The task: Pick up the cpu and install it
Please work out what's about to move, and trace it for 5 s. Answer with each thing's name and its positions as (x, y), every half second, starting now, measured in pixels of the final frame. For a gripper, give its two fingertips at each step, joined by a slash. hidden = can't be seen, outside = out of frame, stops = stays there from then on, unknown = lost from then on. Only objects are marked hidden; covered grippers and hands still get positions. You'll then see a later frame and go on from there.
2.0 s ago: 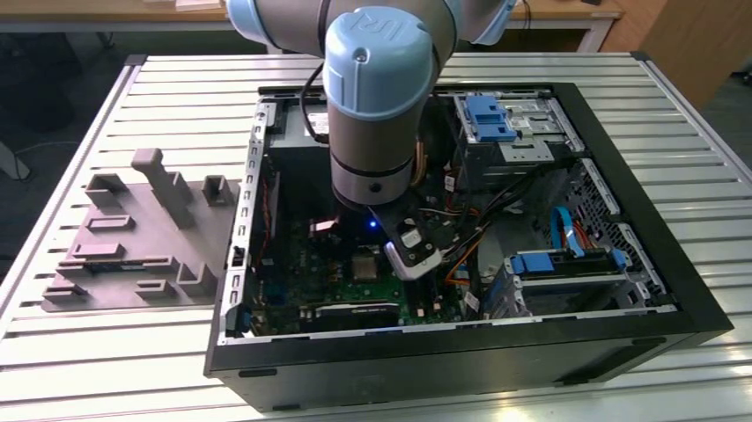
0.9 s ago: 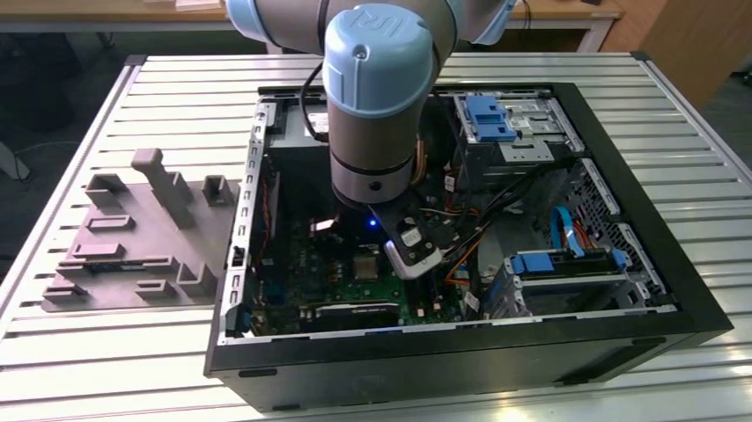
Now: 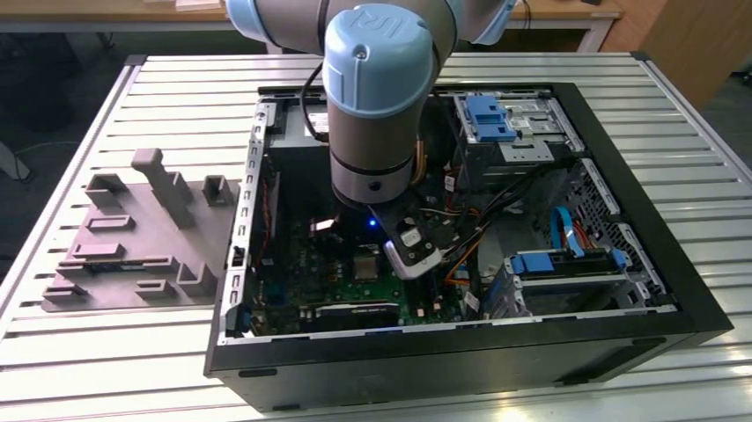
gripper: (386, 272)/(359, 274) (387, 271)/(358, 274) (389, 269)/(356, 271) (387, 264)/(357, 266) (381, 264)/(364, 265) (372, 264)/(372, 264) (372, 264)/(372, 264) (372, 264)/(372, 264) stops

